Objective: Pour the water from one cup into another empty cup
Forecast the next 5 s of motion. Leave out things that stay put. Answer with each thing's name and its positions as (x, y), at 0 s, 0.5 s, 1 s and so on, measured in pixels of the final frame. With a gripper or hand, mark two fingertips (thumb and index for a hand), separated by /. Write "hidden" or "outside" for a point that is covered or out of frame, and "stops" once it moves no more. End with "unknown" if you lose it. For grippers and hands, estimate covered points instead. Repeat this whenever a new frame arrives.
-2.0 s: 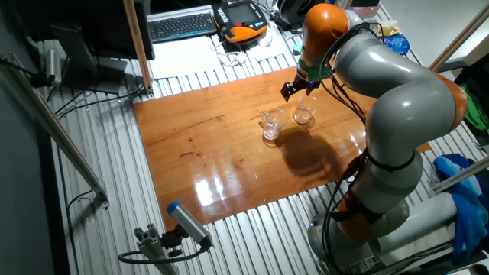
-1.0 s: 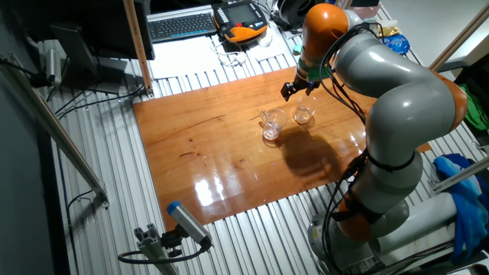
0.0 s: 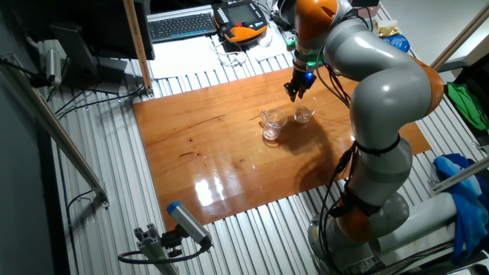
gripper: (292, 100)/(298, 97) (295, 99)/(295, 99) (295, 99)/(295, 99) (294, 99)/(294, 99) (295, 98)/(295, 98) (295, 98)/(295, 98) (299, 97)/(305, 95) (307, 98)/(313, 95) (309, 98)/(317, 95) (308, 100)/(317, 96) (307, 103)/(315, 99)

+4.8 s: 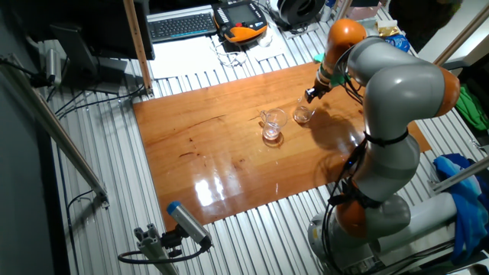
human hand: outside (435, 31)/(436, 37) (433, 27)/(435, 34) (432, 23)/(434, 30) (431, 20)/(433, 27) (428, 20)/(431, 26) (425, 20)/(429, 26) stops
gripper: (307, 102)/(316, 98) (307, 104)/(313, 102) (308, 105)/(313, 103) (310, 104)/(311, 103) (310, 104)/(311, 103) (311, 103)/(312, 102) (313, 100)/(314, 99) (311, 95)/(312, 95) (310, 95)/(311, 94) (307, 95)/(308, 94) (305, 95)/(306, 94)

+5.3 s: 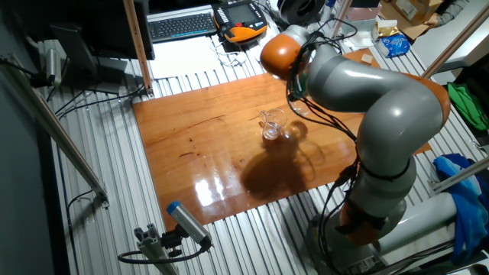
clear plastic cup: (296, 105) (293, 105) (287, 108) (282, 111) (277, 114) hidden hidden hidden hidden hidden hidden

